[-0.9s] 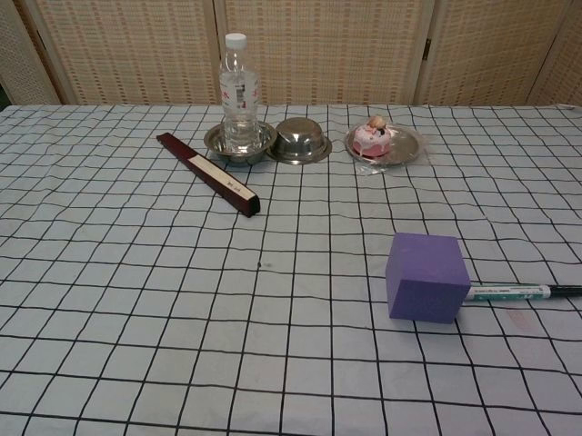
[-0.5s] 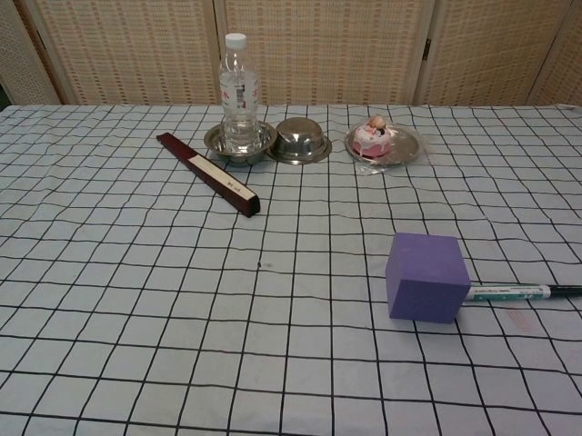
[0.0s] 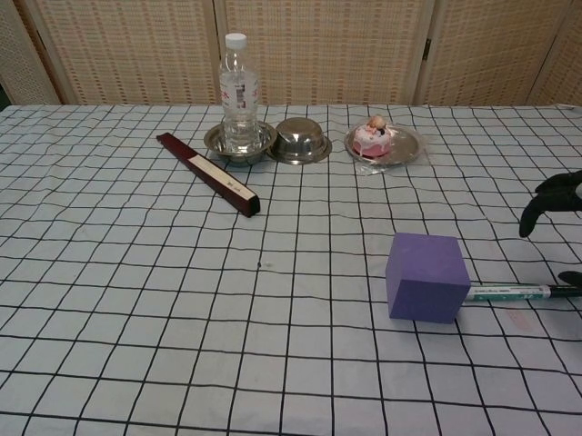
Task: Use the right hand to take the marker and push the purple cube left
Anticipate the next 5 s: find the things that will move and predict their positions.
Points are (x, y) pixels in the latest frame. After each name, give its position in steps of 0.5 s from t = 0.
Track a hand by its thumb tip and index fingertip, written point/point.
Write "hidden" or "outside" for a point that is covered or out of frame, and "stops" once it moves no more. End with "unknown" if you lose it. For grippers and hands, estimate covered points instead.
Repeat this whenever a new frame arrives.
purple cube: (427, 277) (427, 277) (427, 277) (427, 277) (427, 277) (427, 277) (368, 274) (299, 280) (256, 284) (223, 280) (171, 271)
green and white marker with black cap: (526, 292) (526, 292) (530, 299) (536, 304) (537, 302) (526, 273) (459, 268) (388, 270) (344, 278) (312, 279) (258, 271)
five-fingered robot hand: (559, 275)/(524, 235) (515, 294)/(493, 269) (515, 309)/(505, 287) (518, 317)/(512, 298) (522, 314)/(517, 294) (508, 286)/(503, 267) (441, 280)/(437, 262) (373, 283)/(368, 265) (334, 292)/(328, 272) (303, 293)/(298, 273) (247, 283)/(245, 265)

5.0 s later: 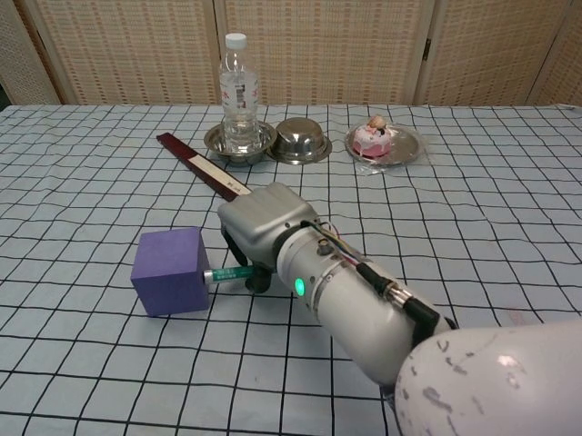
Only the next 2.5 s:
purple cube: (171, 271) (126, 270) (109, 270) stops
green and white marker with black cap: (258, 271) (213, 272) (214, 263) (383, 233) (478, 282) (478, 282)
five-fingered robot hand: (247, 283)/(245, 265) (202, 285)/(200, 266) (204, 277)/(201, 259) (371, 246)/(366, 227) (465, 282)/(421, 229) (580, 177)/(548, 128)

